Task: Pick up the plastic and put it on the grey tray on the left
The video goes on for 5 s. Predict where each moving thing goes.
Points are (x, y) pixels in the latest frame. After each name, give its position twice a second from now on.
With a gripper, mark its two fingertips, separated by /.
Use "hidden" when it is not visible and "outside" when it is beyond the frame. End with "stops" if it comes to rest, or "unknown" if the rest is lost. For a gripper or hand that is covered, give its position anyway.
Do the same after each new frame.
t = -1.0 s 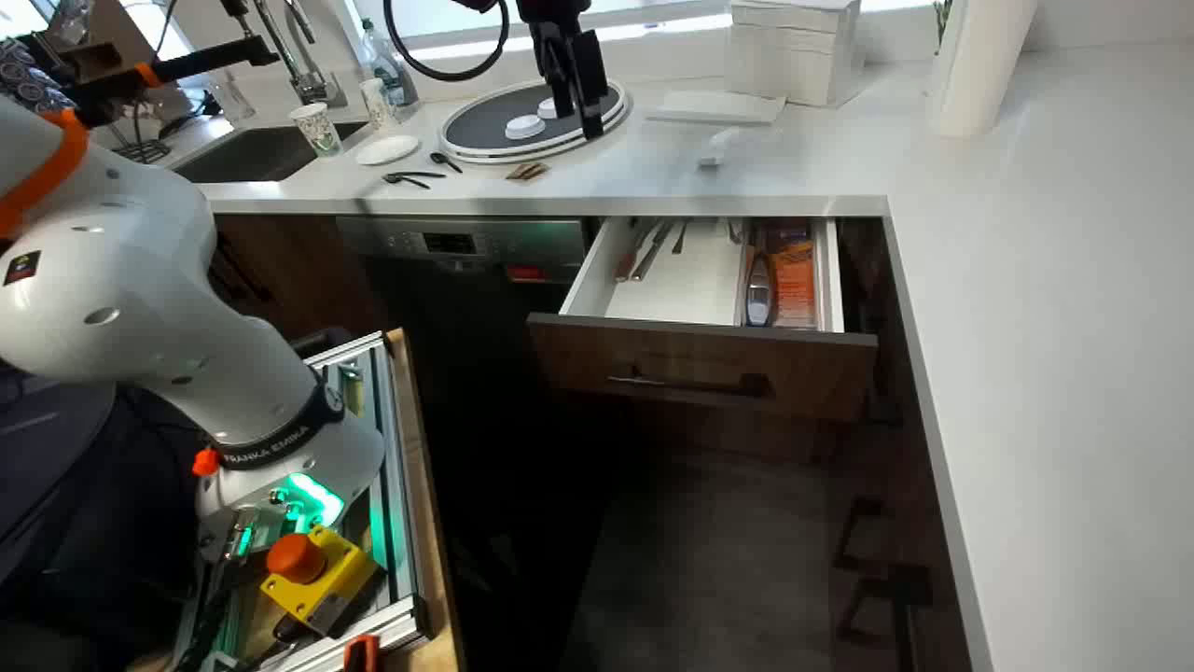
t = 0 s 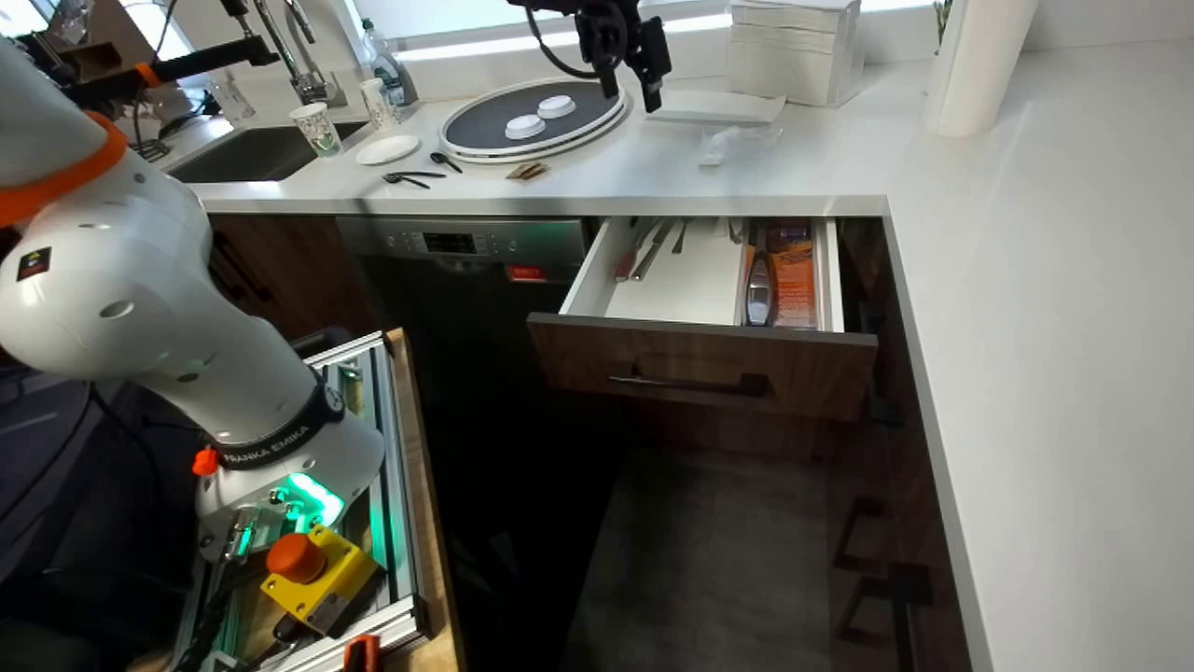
crumpled clear plastic: (718, 147) (718, 147) (718, 147) (718, 145) (711, 138) (652, 123) (631, 111) (603, 92) (557, 65) (536, 70) (501, 86)
gripper: (655, 109)/(615, 98) (707, 125)/(662, 116) (733, 143)/(687, 140) (729, 145)/(706, 146) (711, 141)/(710, 141) (653, 125)/(652, 125) (630, 118)/(629, 119) (611, 88)/(611, 88) (549, 61)/(548, 61) (540, 61)/(540, 61) (500, 82)/(500, 82)

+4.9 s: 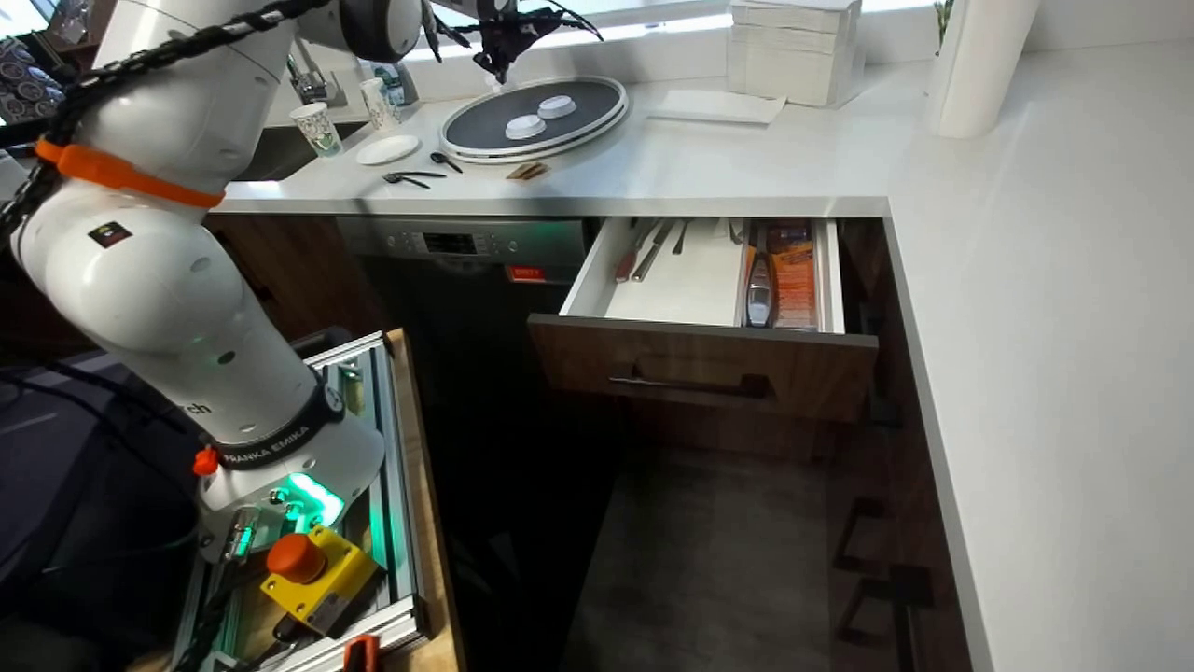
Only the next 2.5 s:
crumpled clear plastic: (500, 82) (509, 106) stops
gripper: (503, 79)/(503, 80) (506, 74)/(494, 84) (525, 18)/(498, 40) outside outside unknown

